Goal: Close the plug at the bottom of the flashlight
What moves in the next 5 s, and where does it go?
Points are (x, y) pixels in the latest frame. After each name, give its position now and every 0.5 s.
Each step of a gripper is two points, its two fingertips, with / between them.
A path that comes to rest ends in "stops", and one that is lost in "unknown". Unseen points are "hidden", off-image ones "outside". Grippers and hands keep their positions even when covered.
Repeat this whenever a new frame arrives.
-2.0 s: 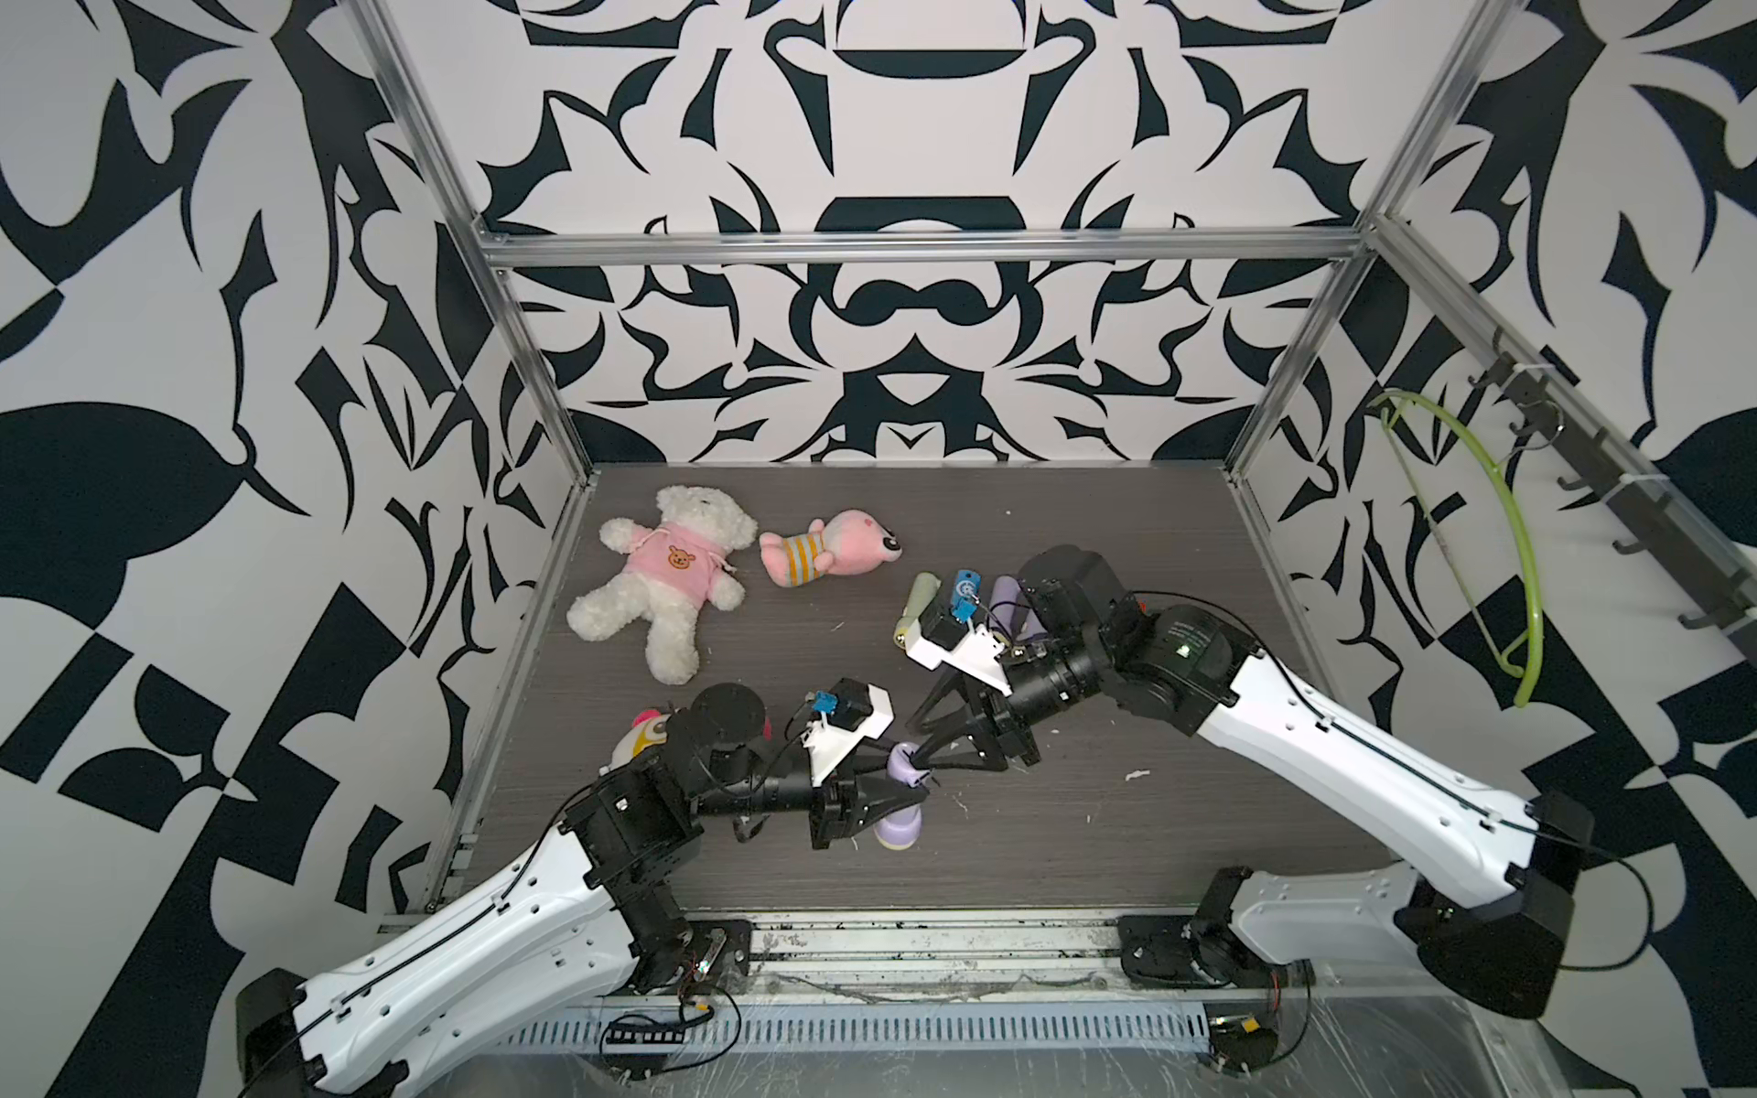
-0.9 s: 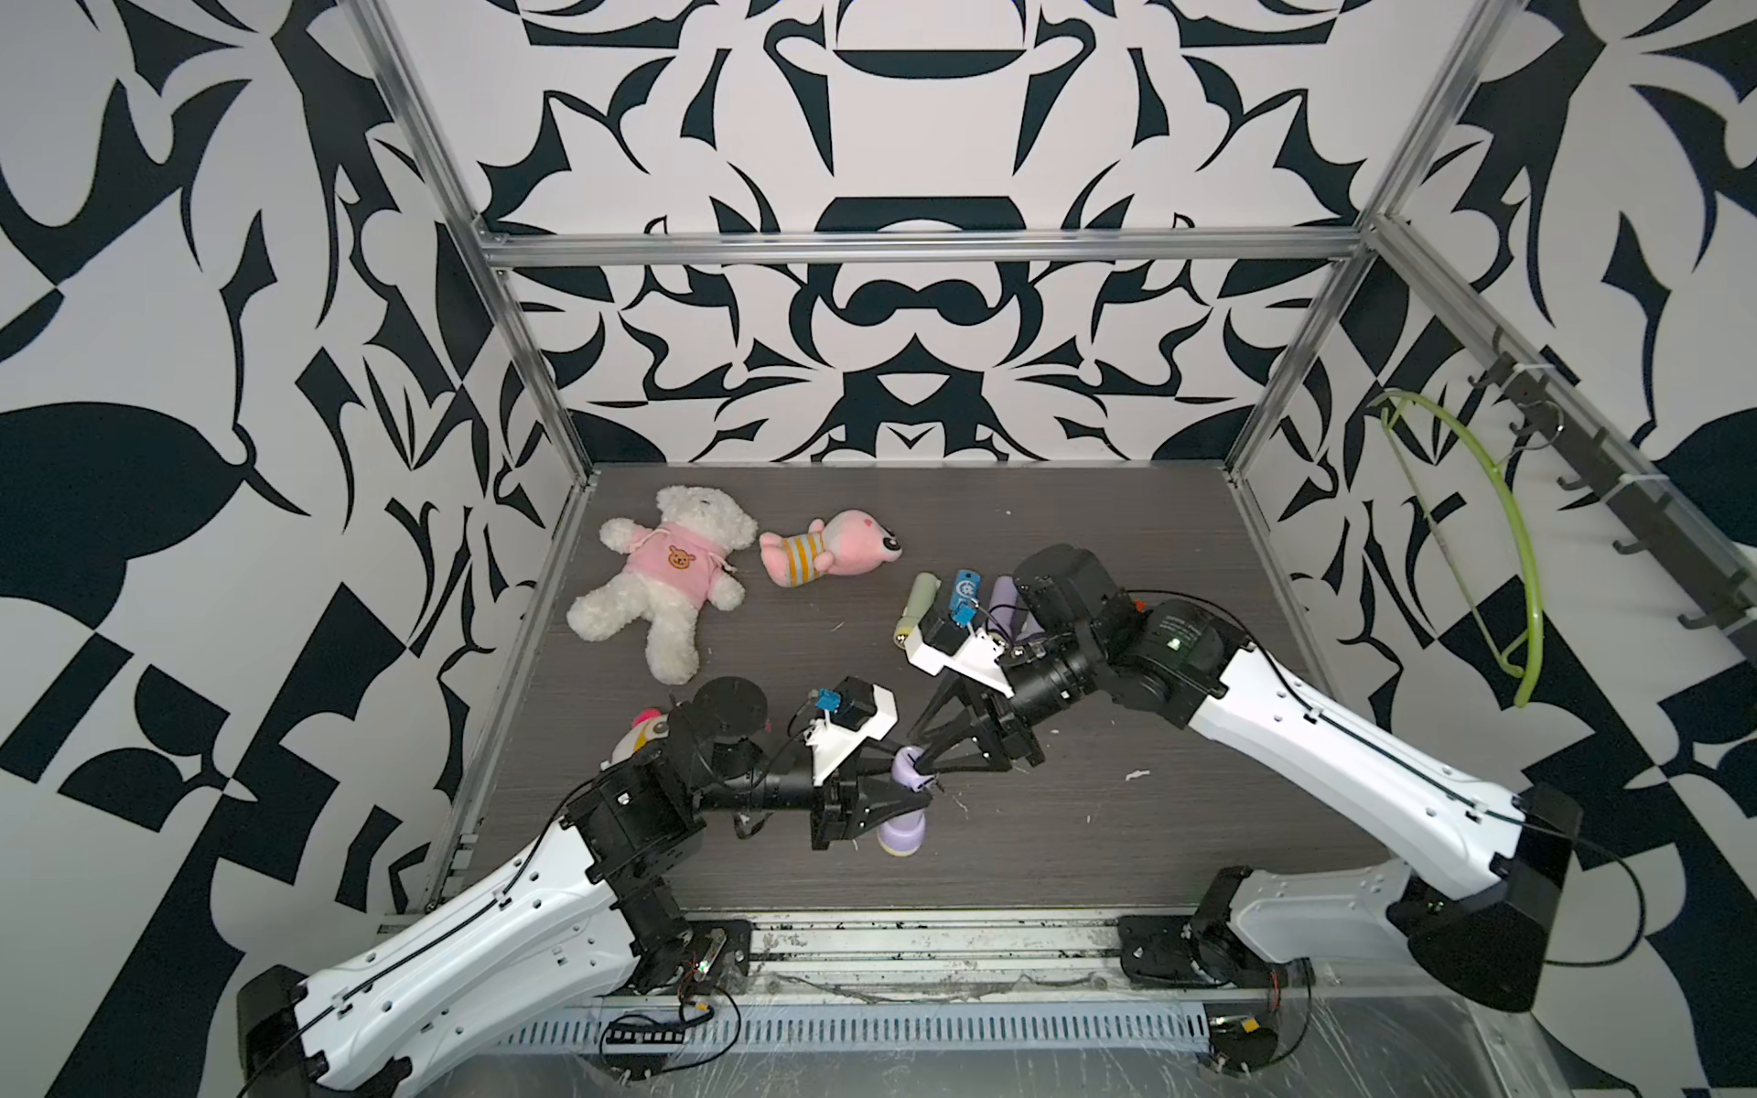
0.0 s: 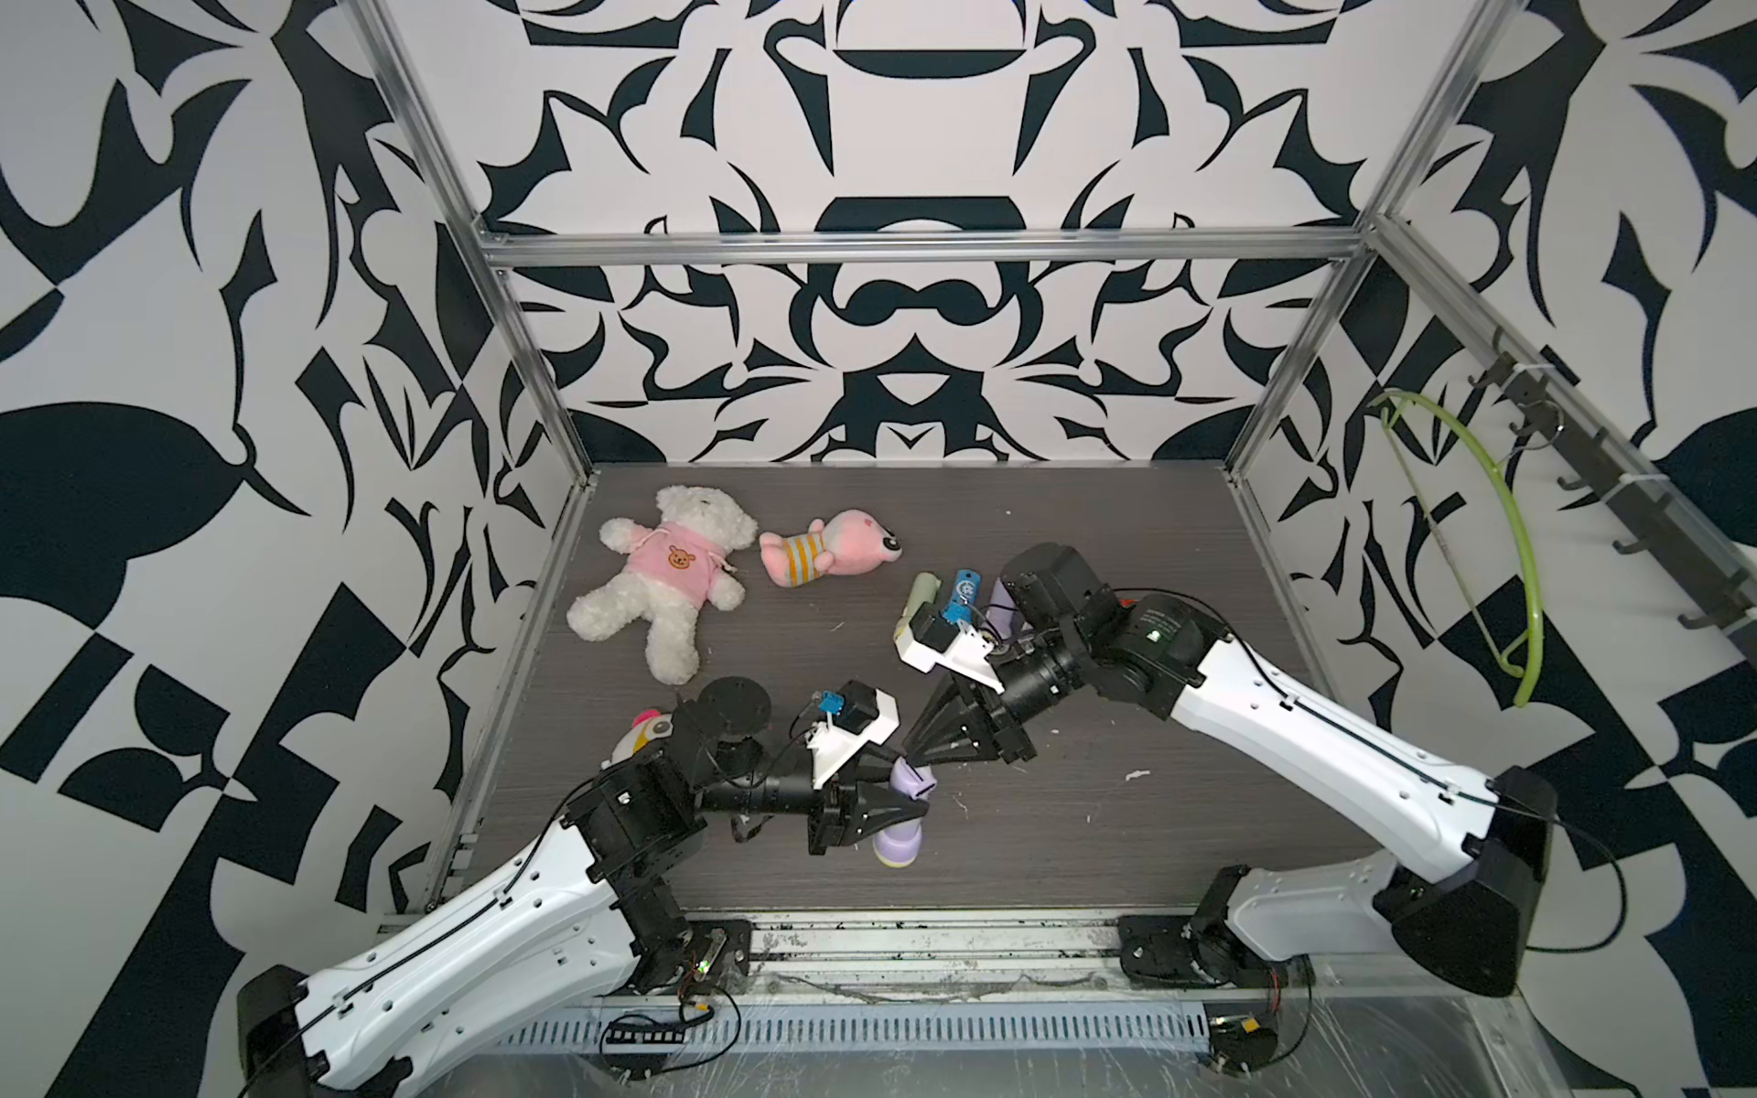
purple flashlight: (900, 813) (903, 810) (933, 760) (1016, 656) (1049, 642) (1065, 636) (1066, 631) (1072, 629) (1148, 618) (1195, 613) (1193, 621)
robot's left gripper: (921, 768)/(928, 801) (920, 770)/(927, 802) (946, 719)/(958, 747) (1020, 618)/(1039, 630) (1048, 607)/(1067, 612) (1066, 604)/(1082, 607) (1068, 601)/(1085, 605) (1054, 597)/(1092, 605) (988, 593)/(1028, 604) (955, 617)/(998, 635) (950, 628)/(993, 644)
robot's right gripper: (911, 760)/(908, 750) (908, 740)/(908, 740) (1002, 603)/(1002, 603) (1106, 648)/(1127, 644) (1067, 684)/(1103, 674) (1042, 679)/(1080, 670) (1045, 672)/(1075, 666) (1050, 673)/(1081, 666) (1136, 657)/(1170, 657) (1180, 637)/(1213, 643) (1165, 637)/(1194, 642)

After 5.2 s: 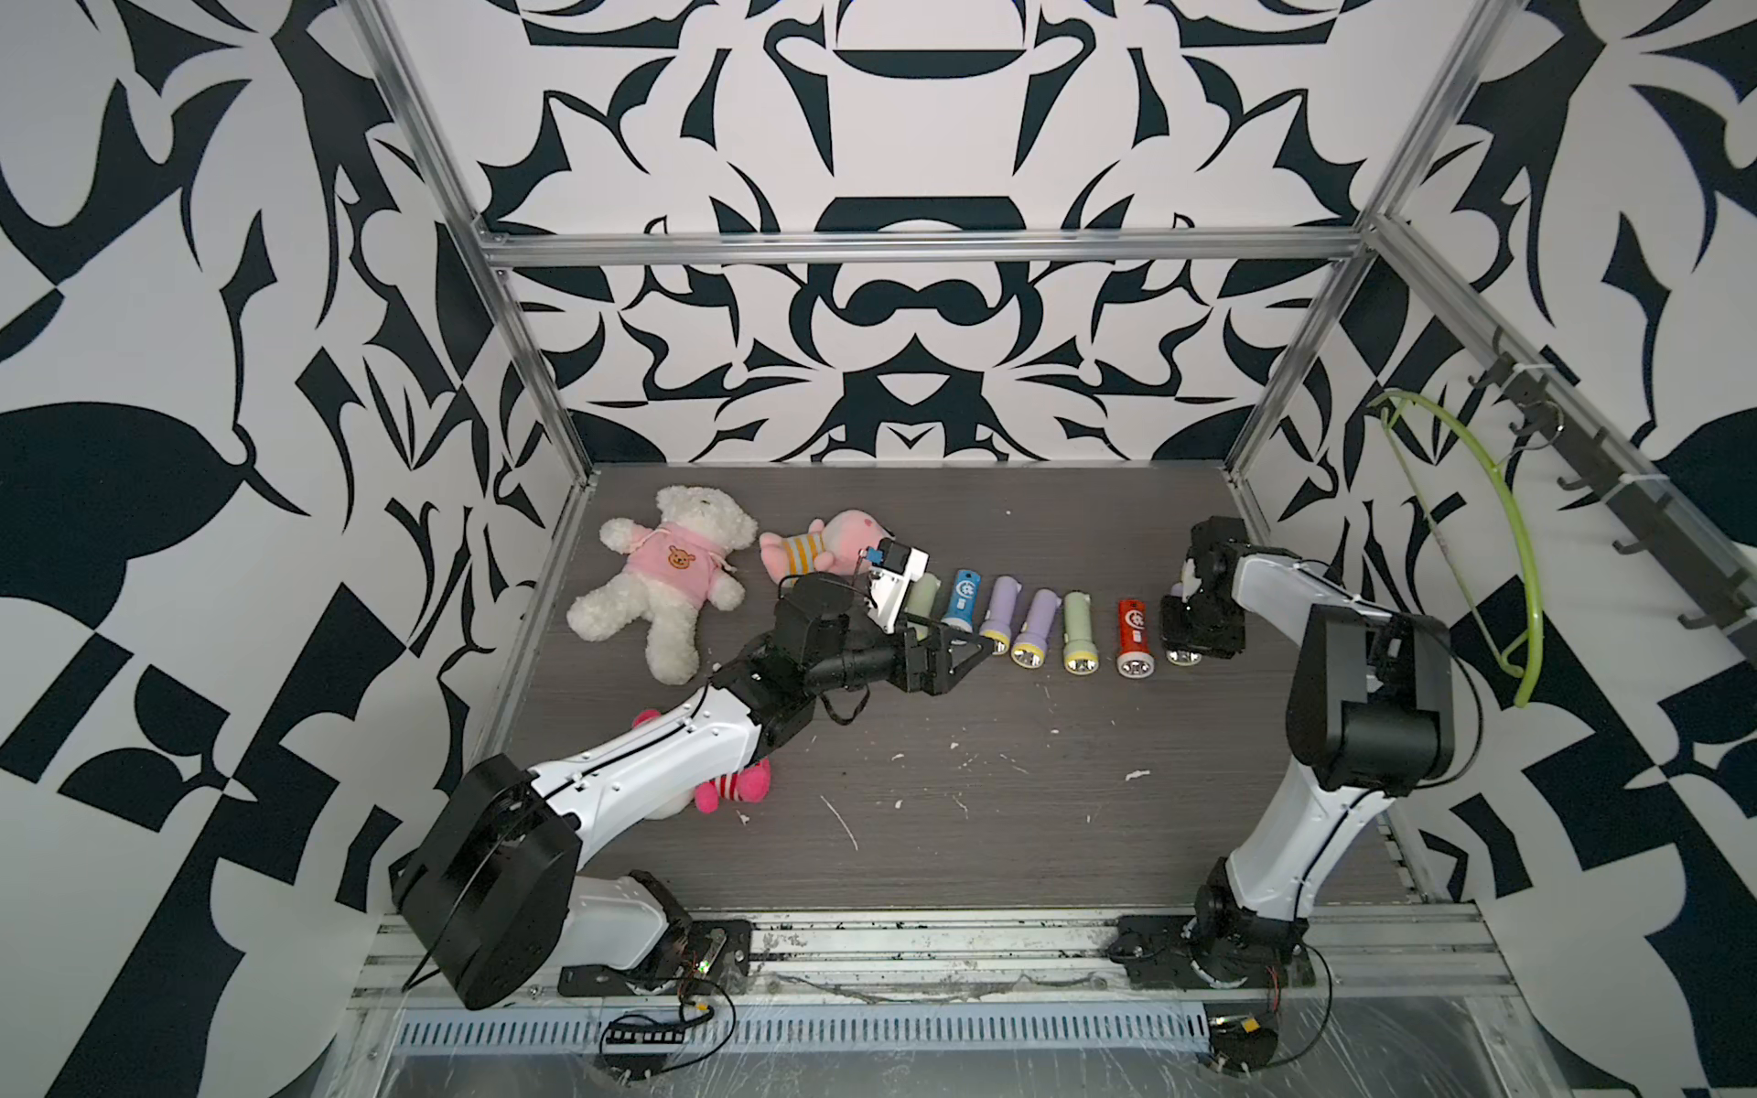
robot's left gripper: (948, 627)/(991, 642) (940, 633)/(985, 648) (878, 599)/(934, 618) (714, 609)/(793, 612) (629, 654)/(697, 639) (641, 634)/(707, 621) stops
robot's right gripper: (1167, 645)/(1196, 649) (1152, 642)/(1216, 654) (1175, 599)/(1246, 618) (1131, 577)/(1199, 586) (1147, 608)/(1216, 624) (1138, 602)/(1206, 614) (1120, 609)/(1189, 616) (1107, 625)/(1173, 625) (1119, 629)/(1186, 633) (1103, 637)/(1167, 636) (1100, 637)/(1164, 634)

